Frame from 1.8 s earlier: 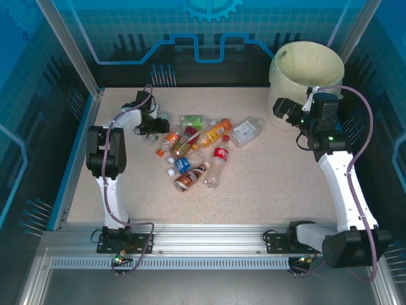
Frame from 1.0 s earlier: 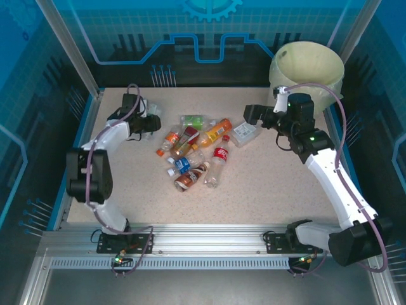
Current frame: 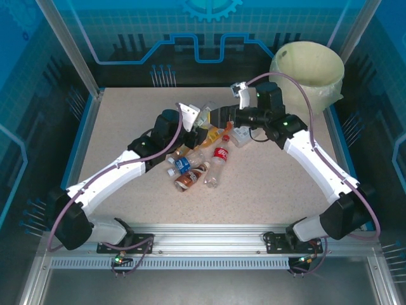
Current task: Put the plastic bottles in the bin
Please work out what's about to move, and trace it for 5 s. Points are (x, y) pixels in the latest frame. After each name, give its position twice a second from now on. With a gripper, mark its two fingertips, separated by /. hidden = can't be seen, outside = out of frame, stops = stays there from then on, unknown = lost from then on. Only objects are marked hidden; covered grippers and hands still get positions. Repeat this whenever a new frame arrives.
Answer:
clear bottle with pale label: (204, 118) (206, 117) (212, 115) (240, 95) (282, 63) (298, 51) hidden hidden hidden hidden hidden
robot's left gripper: (193, 122)/(205, 129) (198, 122)/(209, 129) (197, 120)/(214, 130) (165, 117)/(187, 119) (143, 130)/(165, 125) (139, 132)/(161, 126) (138, 135)/(159, 128) (140, 137)/(160, 129) (144, 138)/(163, 130) stops
robot's right gripper: (208, 116)/(223, 113) (207, 115)/(220, 115) (210, 114)/(218, 113) (243, 90)/(255, 90) (286, 48)/(300, 51) (292, 50)/(304, 55) (279, 59)/(293, 64) (274, 62)/(293, 67) (269, 73)/(294, 76) (247, 115)/(269, 121) (242, 131)/(261, 142)

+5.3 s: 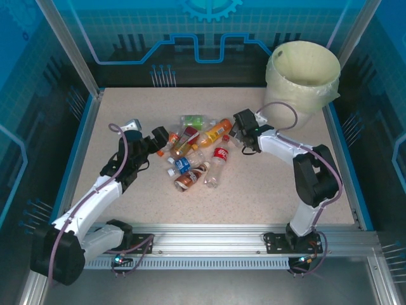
square clear bottle with white label: (246, 131) (244, 139) (244, 153) (245, 159) (246, 159) (246, 160) (244, 160) (242, 145) (250, 112) (278, 67) (300, 43)
Coca-Cola bottle with red cap: (218, 162) (218, 170) (216, 173) stops
robot's left gripper: (144, 140)/(162, 130) (144, 141)/(162, 131) (146, 142)/(164, 131) (147, 142)/(164, 131) (148, 142)/(165, 131) (149, 142)/(165, 131) (152, 142)/(168, 132) (172, 135)/(188, 128) (190, 130)/(205, 132) (188, 129)/(203, 130) (178, 129)/(194, 129)
robot's right gripper: (238, 131)/(257, 142) (240, 139)/(258, 149) (252, 161)/(273, 167) (251, 165)/(273, 167) (242, 162)/(261, 152) (240, 167)/(257, 156) (238, 172)/(254, 161) (240, 162)/(254, 154) (238, 125)/(254, 118) (264, 74)/(282, 72) (288, 57)/(307, 61)

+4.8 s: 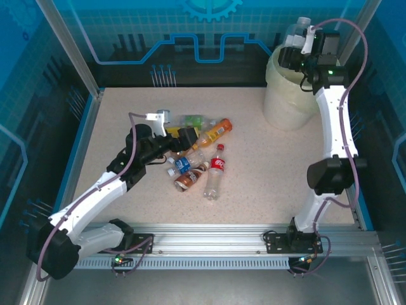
square clear bottle with white label: (296, 40) (299, 55) (298, 74) (299, 77) (300, 79) stops
brown coffee bottle: (191, 177) (191, 177) (191, 177) (191, 177) (191, 177) (191, 177) (191, 177) (194, 176) (202, 161) (219, 137) (235, 121)
robot's left gripper: (180, 129)/(197, 129) (166, 132)/(184, 128) (151, 141)/(169, 132) (150, 143)/(167, 133) (154, 155)/(171, 144) (169, 166)/(189, 164) (175, 180)/(192, 186) (180, 183)/(192, 188) (188, 172)/(199, 176) (213, 145)/(223, 149) (229, 135)/(237, 138)
robot's right gripper: (284, 55)/(302, 57) (297, 66)/(314, 72) (290, 67)/(313, 74) (291, 62)/(315, 69) (281, 65)/(307, 69) (263, 103)/(287, 105) (257, 109)/(280, 112) (254, 108)/(276, 111) (251, 106)/(272, 108) (234, 115)/(250, 114) (227, 117)/(237, 115)

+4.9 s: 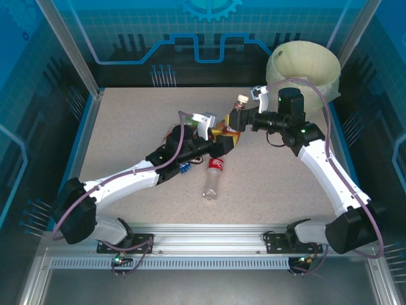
brown coffee bottle: (234, 121) (236, 123) (257, 106) (281, 87) (301, 71) hidden hidden hidden hidden (315, 77) (315, 77)
robot's left gripper: (227, 134)/(236, 138) (231, 136)/(239, 139) (220, 128)/(233, 129) (203, 131)/(217, 131) (191, 138)/(208, 136) (188, 143)/(205, 140) (187, 144)/(203, 141) (186, 145)/(203, 141) (182, 146)/(199, 140) (167, 148)/(184, 138) (158, 154)/(173, 142)
robot's right gripper: (226, 117)/(239, 114) (229, 117)/(235, 115) (234, 111)/(242, 110) (267, 81)/(277, 81) (302, 59)/(313, 60) (312, 55)/(322, 58) (303, 61)/(320, 64) (297, 60)/(320, 64) (289, 60)/(315, 65) (247, 107)/(269, 112) (220, 145)/(239, 152)

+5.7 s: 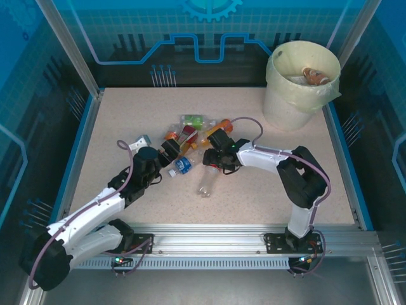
brown coffee bottle: (315, 77) (315, 77) (315, 77) (315, 77) (315, 77) hidden (314, 77) (308, 77) (302, 76) hidden hidden
Coca-Cola bottle with red cap: (211, 171) (216, 166) (222, 159) (241, 130) (273, 81) (298, 46) (300, 43) (293, 44) (286, 44) (284, 51) (282, 60)
white bin with pale green liner: (301, 85) (301, 85) (301, 85) (301, 85) (301, 85) (301, 85) (300, 85) (294, 85) (288, 85) stops
robot's left gripper: (158, 155)/(173, 143) (158, 156)/(174, 144) (162, 155)/(177, 144) (174, 150)/(189, 141) (173, 148)/(187, 139) (168, 150)/(183, 140) (168, 151)/(183, 141) stops
robot's right gripper: (208, 161)/(224, 164) (214, 161)/(228, 164) (219, 150)/(231, 153) (235, 117)/(247, 122) (280, 58)/(292, 65) (314, 21)/(326, 31) (294, 26)/(308, 30) (280, 30)/(294, 34) (286, 29)/(301, 31) (298, 29)/(312, 31) (287, 42)/(308, 40)

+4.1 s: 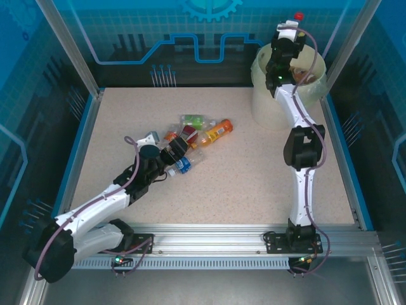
Coca-Cola bottle with red cap: (285, 44) (283, 53) (282, 63) (277, 68) (274, 70) stops
clear bottle with blue label: (187, 163) (187, 163) (187, 163) (187, 163) (187, 163) (187, 163) (187, 163) (187, 164) (192, 166) (195, 167) (196, 166)
robot's left gripper: (168, 151)/(183, 141) (167, 152)/(181, 142) (167, 153)/(182, 142) (167, 153)/(182, 143) (170, 154)/(186, 145) (170, 156)/(187, 147) (176, 157)/(197, 153) (176, 160)/(197, 162) (184, 166)/(202, 172) (185, 171)/(200, 177) (190, 170)/(202, 174)
robot's right gripper: (287, 29)/(301, 32) (298, 29)/(311, 31) (283, 45)/(306, 42) (271, 36)/(297, 31) (272, 48)/(296, 51) (268, 59)/(290, 63) (273, 56)/(296, 59) (260, 72)/(281, 73) (256, 88)/(276, 86) (256, 92)/(276, 90) (255, 93)/(275, 91)

